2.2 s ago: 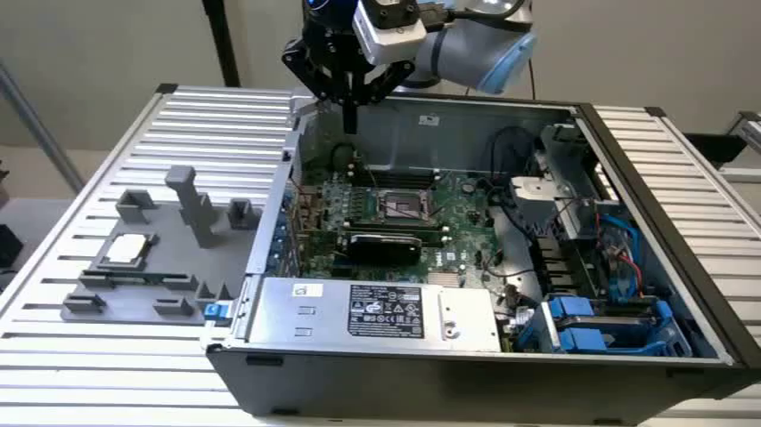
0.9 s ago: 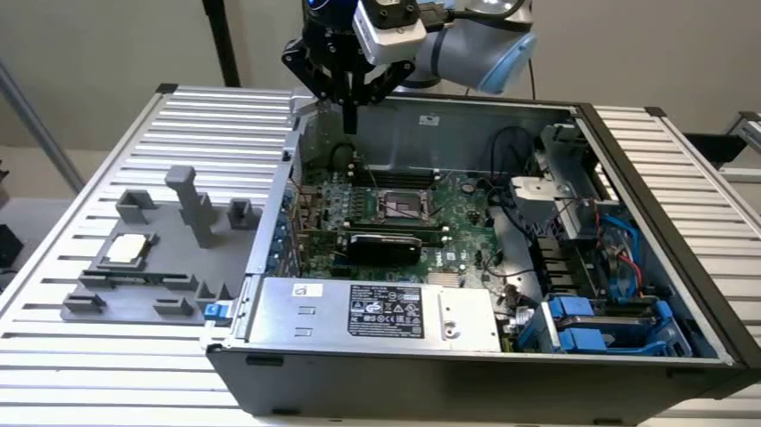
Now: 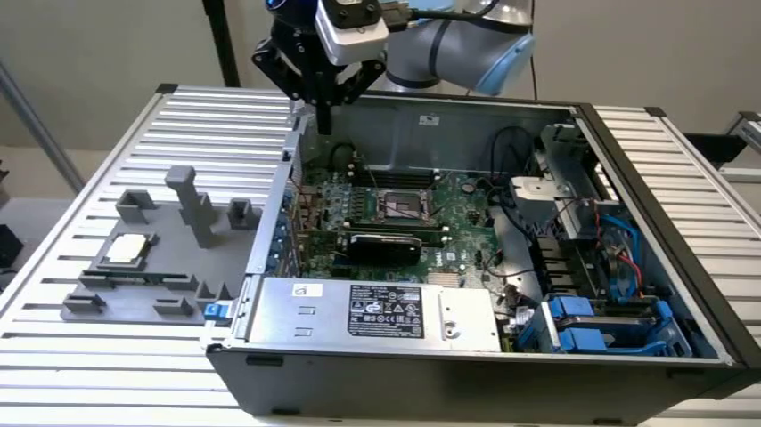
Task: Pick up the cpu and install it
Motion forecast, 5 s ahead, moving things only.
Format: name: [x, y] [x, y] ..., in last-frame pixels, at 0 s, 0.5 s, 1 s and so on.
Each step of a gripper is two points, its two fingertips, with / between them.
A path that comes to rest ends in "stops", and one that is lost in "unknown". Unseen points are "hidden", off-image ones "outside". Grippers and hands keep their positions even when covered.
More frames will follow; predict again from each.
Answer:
gripper: [328, 131]/[328, 131] [307, 132]/[307, 132] [287, 132]/[286, 132] [265, 133]/[265, 133] [244, 135]/[244, 135] [223, 136]/[223, 136] [202, 139]/[202, 139] [182, 142]/[181, 142] [163, 147]/[162, 147] [145, 153]/[144, 153] [127, 159]/[127, 159]

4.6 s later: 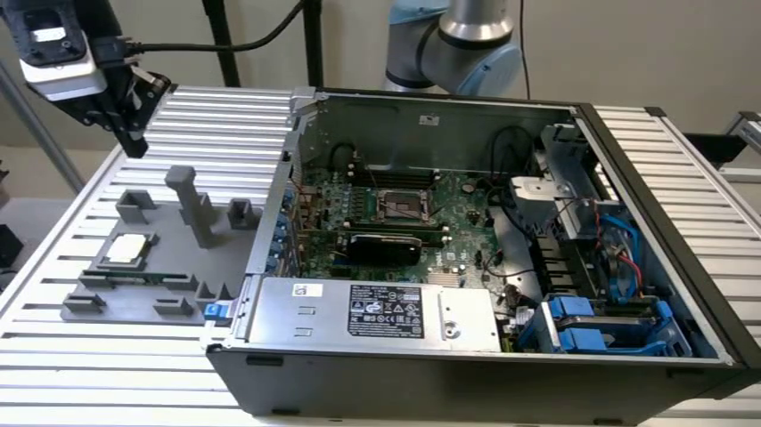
gripper: [141, 154]/[141, 154] [124, 160]/[123, 160] [107, 165]/[107, 165] [100, 170]/[100, 170] [99, 171]/[98, 171] [94, 172]/[94, 172] [93, 172]/[93, 172] [92, 172]/[92, 172] [91, 172]/[91, 172] [96, 172]/[84, 171] [106, 172]/[72, 170]

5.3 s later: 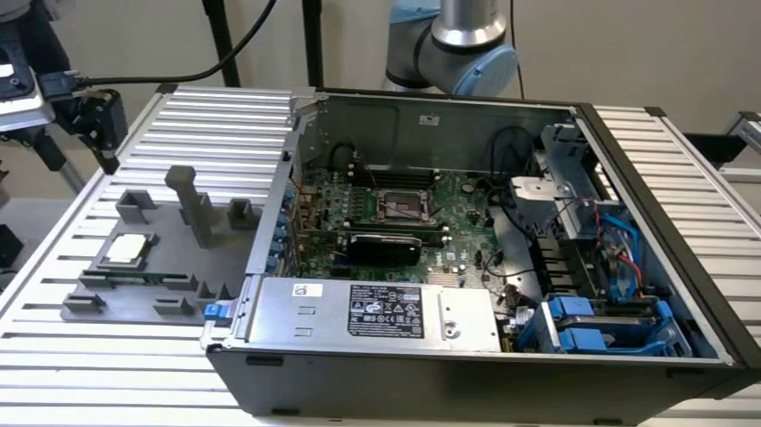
gripper: [110, 171]/[66, 168] [114, 173]/[65, 170] [118, 179]/[69, 176] [121, 185]/[73, 182] [124, 190]/[77, 188] [127, 196]/[80, 193] [130, 201]/[84, 198] [133, 206]/[87, 203] [134, 211]/[90, 208] [134, 215]/[89, 213] [134, 220]/[90, 218]

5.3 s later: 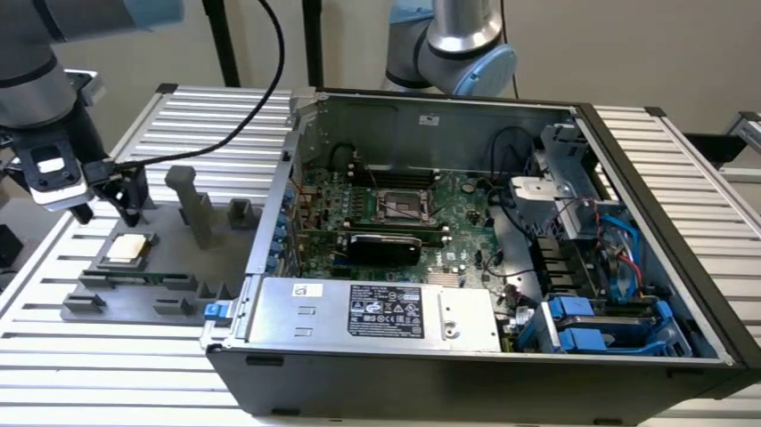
gripper: [135, 223]/[91, 221] [137, 228]/[94, 226] [139, 234]/[96, 232] [141, 239]/[99, 237] [144, 243]/[102, 241] [147, 247]/[106, 245] stops

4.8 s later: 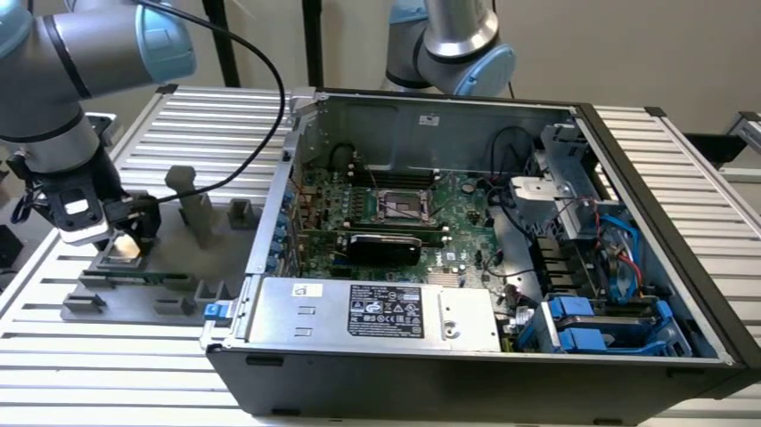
square silver CPU: [126, 248] [126, 248] [126, 248] [126, 248] [126, 248] [126, 248] [126, 248] [124, 246] [121, 242] [113, 233] [106, 222]
gripper: [147, 249]/[107, 247] [148, 250]/[108, 248] [149, 250]/[109, 248] [149, 250]/[109, 248] [149, 250]/[109, 248] [147, 250]/[112, 248] [146, 250]/[114, 249] [145, 249]/[113, 248] [143, 246]/[110, 244] [138, 238]/[105, 236] [132, 229]/[98, 228]

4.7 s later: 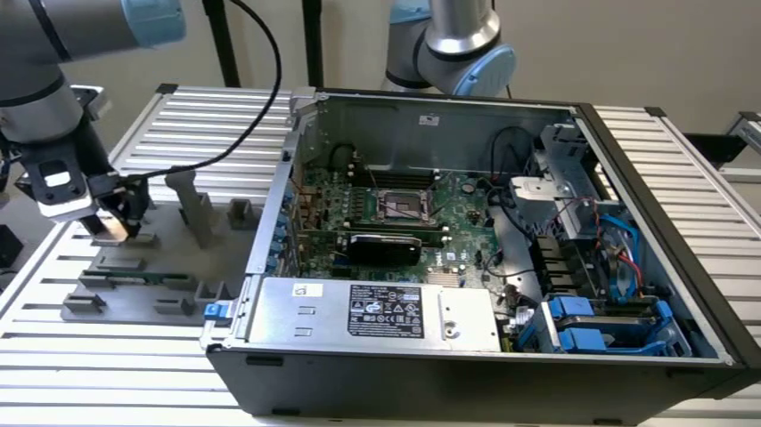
square silver CPU: [111, 229] [103, 218] [95, 209] [89, 195] [88, 181] [91, 166] [101, 151] [116, 140] [134, 132] [152, 125] [167, 119]
gripper: [136, 234]/[102, 233] [130, 225]/[95, 223] [122, 213]/[87, 211] [116, 201]/[79, 199] [113, 187]/[75, 185] [117, 172]/[78, 170] [126, 157]/[86, 154] [139, 141]/[97, 139] [156, 131]/[113, 128] [176, 126]/[132, 123] [197, 122]/[154, 120]

